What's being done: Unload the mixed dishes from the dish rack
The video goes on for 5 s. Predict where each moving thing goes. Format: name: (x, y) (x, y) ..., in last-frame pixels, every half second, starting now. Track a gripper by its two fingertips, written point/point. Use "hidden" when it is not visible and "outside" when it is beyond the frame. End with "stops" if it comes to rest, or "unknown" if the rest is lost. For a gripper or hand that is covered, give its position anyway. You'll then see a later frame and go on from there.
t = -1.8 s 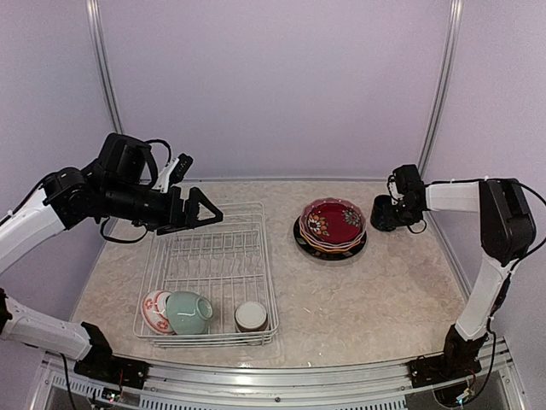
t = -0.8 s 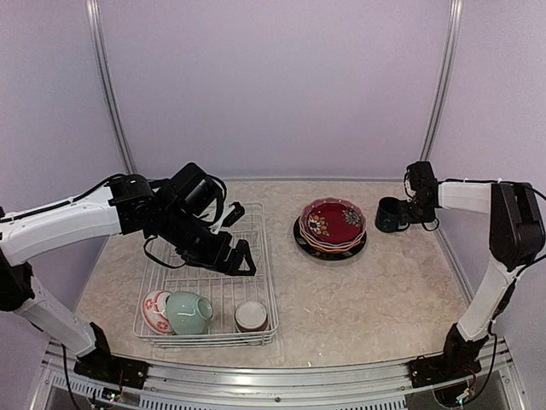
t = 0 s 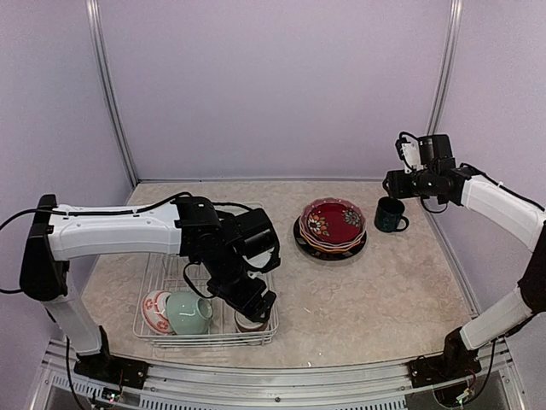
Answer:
white cup with brown band: (251, 318) (247, 318) (243, 300) (213, 213) (223, 184) (231, 174) (233, 166) (254, 163) (351, 178) (384, 216) (392, 233)
robot's left gripper: (238, 302)/(266, 322) (235, 311)/(258, 330) (228, 288)/(251, 301) (195, 214)/(212, 210) (212, 189)/(218, 179) (224, 181)/(224, 169) (225, 176)/(222, 165) (215, 183)/(215, 162) (200, 192)/(211, 171) (197, 208)/(217, 188) (193, 218)/(217, 199)
robot's right gripper: (384, 185)/(404, 183) (384, 185)/(404, 183) (378, 186)/(397, 185) (346, 178)/(359, 176) (285, 183)/(292, 173) (256, 179)/(258, 171) (250, 174)/(250, 174) (271, 165)/(271, 164) (356, 180)/(357, 180) (386, 217)/(386, 217) (387, 233)/(387, 233)

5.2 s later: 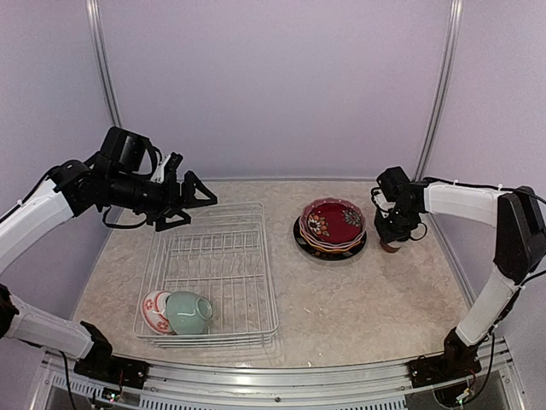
pale green bowl: (189, 313) (189, 313) (189, 313) (189, 313) (189, 313) (190, 313) (191, 313) (205, 305) (229, 290) (237, 287) (237, 288)
robot's left gripper: (191, 219)/(216, 201) (186, 224)/(213, 207) (180, 235)/(208, 220) (170, 267)/(204, 258) (160, 309)/(195, 300) (165, 316)/(198, 300) (175, 319)/(206, 306) (183, 315)/(210, 303) (183, 302)/(206, 291) (195, 280)/(220, 270) (211, 280)/(229, 274)
robot's right gripper: (388, 235)/(389, 235) (386, 232)/(393, 228) (376, 217)/(399, 206) (357, 202)/(382, 190) (350, 196)/(376, 185) (351, 201)/(376, 190) (352, 198)/(378, 187) (354, 200)/(379, 189) (349, 197)/(375, 187) (347, 200)/(372, 191) (345, 200)/(367, 193)

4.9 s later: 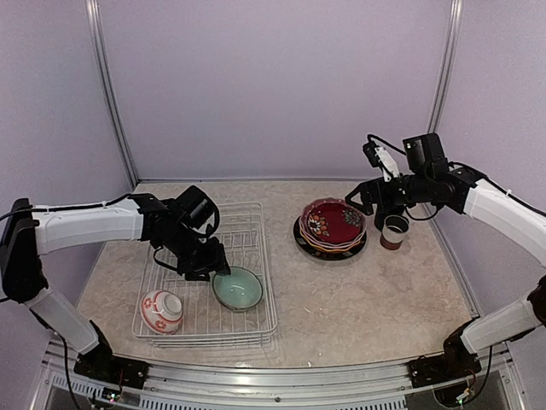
pale green bowl: (237, 289) (236, 280) (235, 261) (257, 233) (274, 238) (282, 237) (319, 240) (365, 254) (387, 265) (395, 264) (390, 265)
robot's left gripper: (211, 278)/(229, 273) (216, 282)/(218, 282) (214, 257)/(216, 256) (232, 233)/(234, 233) (251, 234)/(253, 234) (257, 232)/(260, 233) (255, 220)/(295, 220) (243, 217)/(281, 213) (238, 219)/(274, 214) (229, 222)/(265, 215) (222, 224)/(257, 216)
robot's right gripper: (346, 200)/(368, 193) (341, 213)/(362, 206) (316, 219)/(335, 212) (290, 218)/(308, 213) (288, 222)/(302, 218) (293, 224)/(295, 224) (328, 227)/(330, 226) (388, 246)/(390, 246) (406, 266)/(408, 266) (416, 263)/(418, 263) (406, 260)/(408, 261)

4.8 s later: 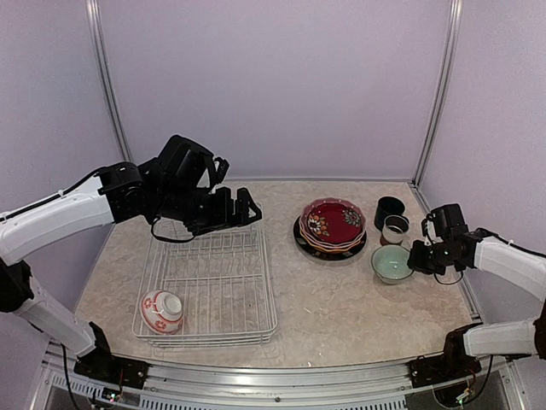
pale green bowl: (393, 264) (384, 266) (374, 268) stops
white bowl with red pattern: (162, 312) (162, 312) (162, 312) (162, 312) (162, 312) (162, 312) (162, 312) (163, 311) (164, 302) (165, 296) hidden
robot's left gripper: (225, 224)/(260, 216) (214, 227)/(248, 216) (198, 235)/(232, 223) (170, 257)/(203, 241) (148, 294)/(183, 278) (141, 303)/(176, 282) (142, 312)/(175, 291) (144, 319)/(177, 299) (152, 311)/(183, 292) (153, 308)/(186, 287) (150, 308)/(179, 285)
robot's right gripper: (409, 262)/(411, 263) (398, 264)/(400, 264) (385, 266)/(387, 266) (380, 245)/(403, 248) (379, 221)/(406, 224) (380, 210)/(406, 214) stops

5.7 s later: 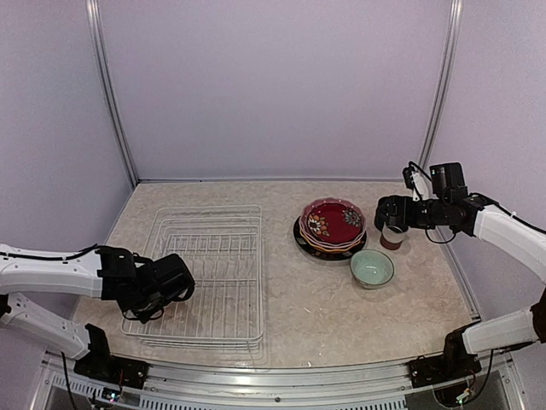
white bowl with red pattern: hidden hidden hidden hidden (174, 259) (202, 238) (229, 220) (246, 212) (255, 205) (309, 213) (368, 230)
robot's left gripper: (150, 304)/(178, 282) (149, 298)/(173, 280) (150, 293)/(170, 278) (150, 289)/(171, 275) (157, 273)/(178, 259) (181, 248)/(198, 237) (206, 234)/(216, 223) (222, 228)/(230, 217) (227, 210)/(229, 198) (200, 206)/(209, 185) (194, 224)/(217, 206)
robot's right gripper: (377, 212)/(402, 215) (377, 212)/(402, 215) (377, 212)/(402, 215) (376, 213)/(400, 216) (358, 212)/(380, 214) (320, 218)/(334, 218) (284, 209)/(289, 208) (271, 207)/(266, 206) (263, 207)/(262, 207) (285, 198)/(285, 199) (360, 238)/(361, 238)

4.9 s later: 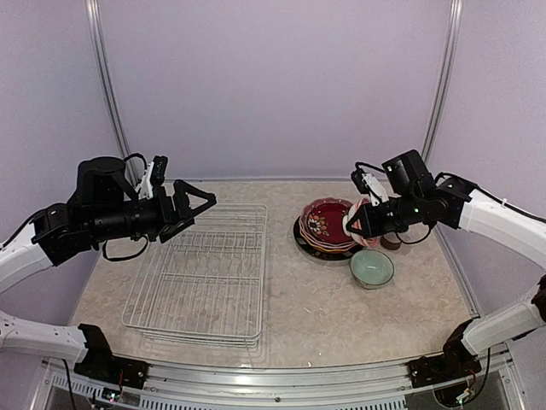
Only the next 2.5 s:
white bowl with red pattern: (363, 222) (383, 253) (376, 261) (374, 264) stops
robot's left gripper: (193, 218)/(214, 200) (193, 229)/(217, 212) (192, 229)/(216, 213) (191, 229)/(215, 212) (178, 224)/(200, 204) (142, 217)/(164, 194)
robot's right gripper: (348, 227)/(349, 227) (366, 258)/(368, 258) (361, 270)/(363, 269) (348, 264)/(359, 258) (327, 247)/(357, 233) (329, 205)/(356, 200)

